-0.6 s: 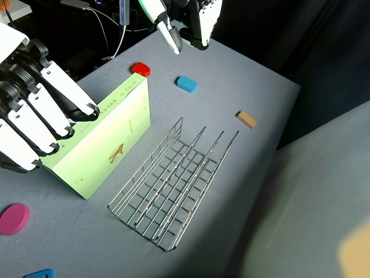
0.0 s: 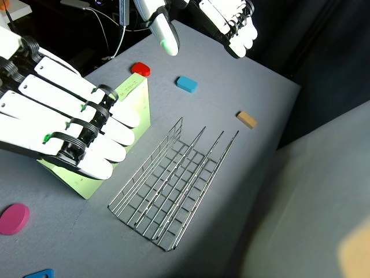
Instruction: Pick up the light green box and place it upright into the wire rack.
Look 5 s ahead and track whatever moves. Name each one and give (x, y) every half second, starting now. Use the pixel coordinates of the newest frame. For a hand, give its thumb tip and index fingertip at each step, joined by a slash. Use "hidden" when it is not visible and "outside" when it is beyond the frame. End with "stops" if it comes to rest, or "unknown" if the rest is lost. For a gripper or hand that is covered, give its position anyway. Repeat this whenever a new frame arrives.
light green box: (98, 136) (98, 136) (98, 136) (98, 136) (98, 136) (98, 136) (96, 134) (89, 128) (83, 125) (89, 123) (113, 123)
left robot hand: (75, 87)/(138, 122) (93, 85)/(139, 100) (107, 85)/(142, 86) (104, 89)/(152, 101) (105, 92)/(158, 102) (106, 98)/(162, 111) (107, 99)/(150, 114) (105, 100)/(132, 111) (100, 92)/(130, 104) (103, 72)/(142, 80) (122, 68)/(166, 71)
right robot hand: (173, 54)/(240, 56) (195, 48)/(260, 47) (212, 42)/(275, 38) (214, 40)/(274, 37) (209, 42)/(269, 40) (204, 45)/(262, 46) (203, 46)/(260, 47) (202, 46)/(259, 48) (199, 47)/(254, 49) (193, 48)/(248, 52) (187, 51)/(240, 56)

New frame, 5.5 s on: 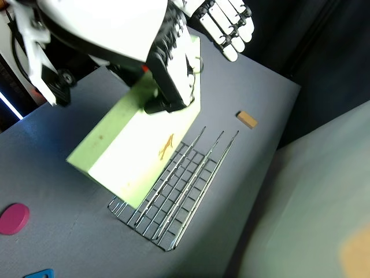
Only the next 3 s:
light green box: (142, 123) (148, 140) (152, 154) (154, 157) (157, 159) stops
left robot hand: (147, 78)/(191, 76) (158, 97)/(196, 101) (166, 114)/(198, 121) (167, 120)/(196, 128) (165, 121)/(208, 131) (159, 114)/(212, 128) (155, 107)/(209, 124)
right robot hand: (182, 53)/(234, 60) (184, 56)/(235, 64) (184, 60)/(234, 69) (182, 67)/(233, 77) (180, 75)/(230, 88) (170, 82)/(222, 97) (161, 84)/(216, 102)

